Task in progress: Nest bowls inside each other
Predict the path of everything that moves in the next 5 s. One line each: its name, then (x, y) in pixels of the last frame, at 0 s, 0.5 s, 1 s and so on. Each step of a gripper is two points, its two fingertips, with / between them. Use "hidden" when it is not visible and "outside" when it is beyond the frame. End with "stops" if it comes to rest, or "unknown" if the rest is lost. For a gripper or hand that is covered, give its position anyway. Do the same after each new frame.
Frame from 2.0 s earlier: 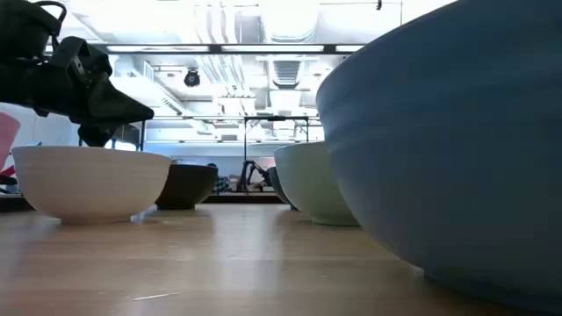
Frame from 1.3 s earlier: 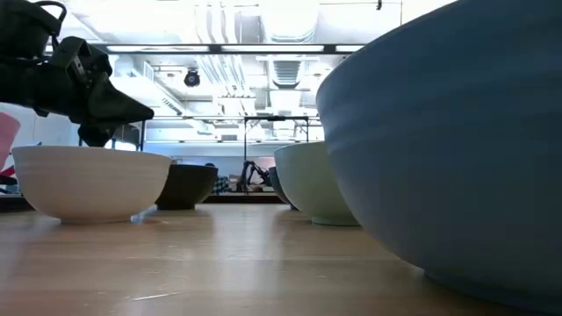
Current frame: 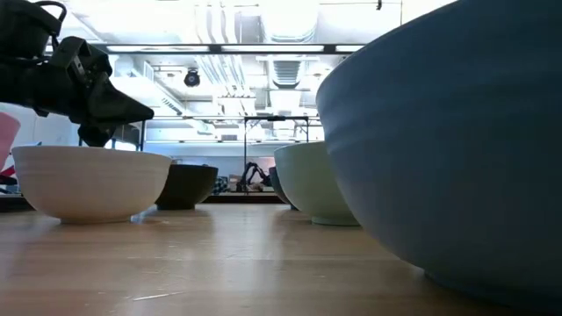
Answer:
robot's left gripper: (151, 125)/(151, 125) (151, 125)/(151, 125) (151, 125)/(151, 125) (151, 125)/(151, 125) (151, 125)/(151, 125) (151, 125)/(151, 125) (151, 125)/(151, 125) (151, 125)/(151, 125) (151, 125)/(151, 125) (155, 111)/(155, 111) outside
robot's right gripper: (426, 86)/(426, 87) (426, 86)/(426, 87) (426, 86)/(426, 87) (426, 87)/(426, 87) (426, 86)/(426, 87) (426, 86)/(426, 86) (426, 86)/(426, 86) (426, 87)/(426, 87) (426, 86)/(426, 86) (426, 76)/(426, 76) outside

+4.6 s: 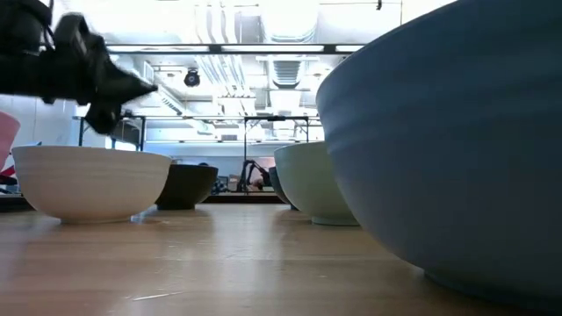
dark gray bowl: (308, 187) (308, 187) (308, 187) (308, 187) (308, 187) (308, 187) (308, 187) hidden hidden (338, 111) (342, 44)
robot's left gripper: (159, 92)/(159, 92) outside outside (220, 23)/(220, 23) (182, 39)/(182, 39) (170, 40)/(170, 40) (171, 42)/(171, 42) (172, 43)/(172, 43) (172, 41)/(172, 41) (172, 39)/(172, 39) (184, 26)/(184, 26)
robot's right gripper: (426, 73)/(426, 73) outside outside (328, 81)/(328, 81) (322, 117)/(322, 116) (320, 145)/(313, 142) (323, 169)/(317, 165) (322, 171)/(320, 170) (329, 164)/(329, 164) (347, 88)/(347, 88) outside

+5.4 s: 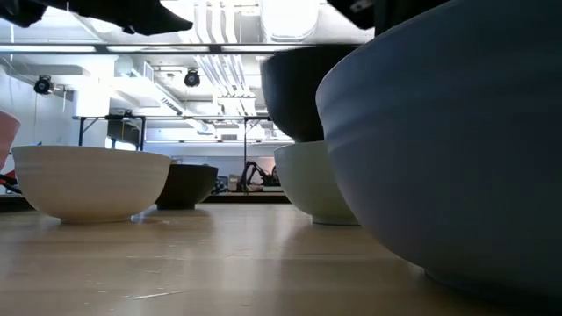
dark gray bowl: (336, 95) (344, 137) (339, 158) (328, 156) (327, 136) (327, 127) (322, 135) (320, 133) (320, 133) (320, 140) (318, 145)
pale green bowl: (344, 182) (344, 182) (340, 182) (330, 181) (328, 180) (327, 180) (321, 180) stops
robot's right gripper: (371, 73)/(370, 73) (373, 106)/(372, 106) (375, 131)/(374, 132) (362, 138)/(361, 138) (351, 76)/(347, 78) (359, 80)/(346, 85) (356, 93)/(355, 93) (350, 83)/(346, 85) (355, 125)/(344, 129) (341, 127)/(338, 127) (337, 131)/(334, 132)

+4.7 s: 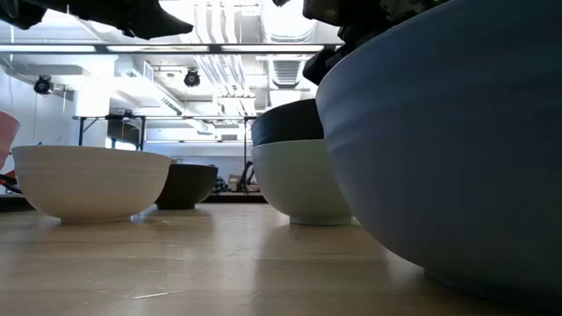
dark gray bowl: (321, 143) (316, 146) (314, 147) (314, 147) (314, 147) (314, 147) (314, 148) stops
robot's left gripper: (192, 28)/(192, 28) (192, 28)/(192, 28) (192, 28)/(192, 28) (192, 29)/(192, 29) (192, 29)/(192, 29) (192, 29)/(192, 29) (192, 29)/(192, 29) (192, 29)/(192, 29) (192, 29)/(192, 29) (197, 51)/(197, 51) (205, 92)/(205, 92)
robot's right gripper: (339, 130)/(336, 131) (332, 134)/(328, 134) (331, 118)/(321, 119) (329, 101)/(322, 103) (326, 105)/(321, 105) (321, 104)/(317, 104) (319, 106)/(315, 107) (323, 112)/(318, 113) (325, 102)/(320, 103) (364, 63)/(361, 65) outside

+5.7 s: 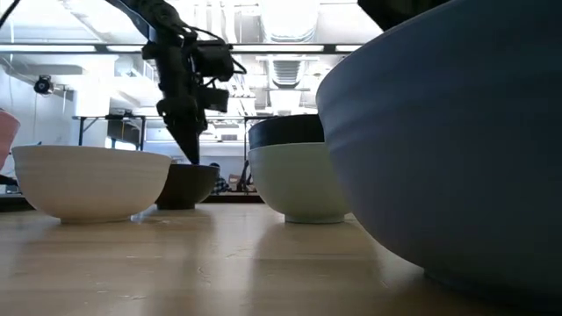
black bowl: (177, 186) (177, 186) (182, 184) (214, 127) (258, 67) (308, 65) (325, 94) (319, 91) (319, 121) (319, 128) (319, 130)
robot's left gripper: (197, 160)/(197, 160) (191, 168)/(190, 166) (177, 181)/(177, 181) (199, 120)/(199, 120) (203, 62)/(203, 62) (245, 83)/(245, 83) (265, 100)/(265, 100) (252, 98)/(252, 98) (255, 126)/(255, 126) (258, 122)/(256, 122) (278, 85)/(259, 87)
robot's right gripper: outside/(350, 1) outside/(346, 0) outside outside outside outside outside outside stops

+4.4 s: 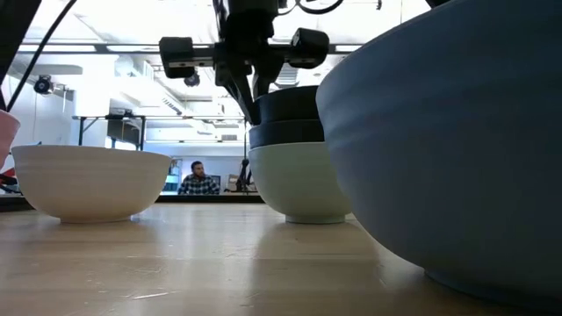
black bowl: (319, 127) (319, 130) (319, 130) (317, 140) stops
white bowl: (92, 183) (92, 183) (92, 183) (92, 183) (92, 183) (92, 183) (92, 183) (92, 183) (108, 176) (172, 152) hidden
robot's left gripper: (257, 123)/(257, 123) (273, 97)/(255, 99) (265, 91)/(264, 91) (263, 104)/(261, 104) (218, 83)/(217, 82) (97, 68)/(95, 67) (80, 78)/(66, 72) (117, 144)/(98, 142) (103, 188)/(98, 189) (152, 123)/(152, 123) outside
robot's right gripper: outside outside outside outside outside (391, 20)/(387, 25) outside outside outside outside outside

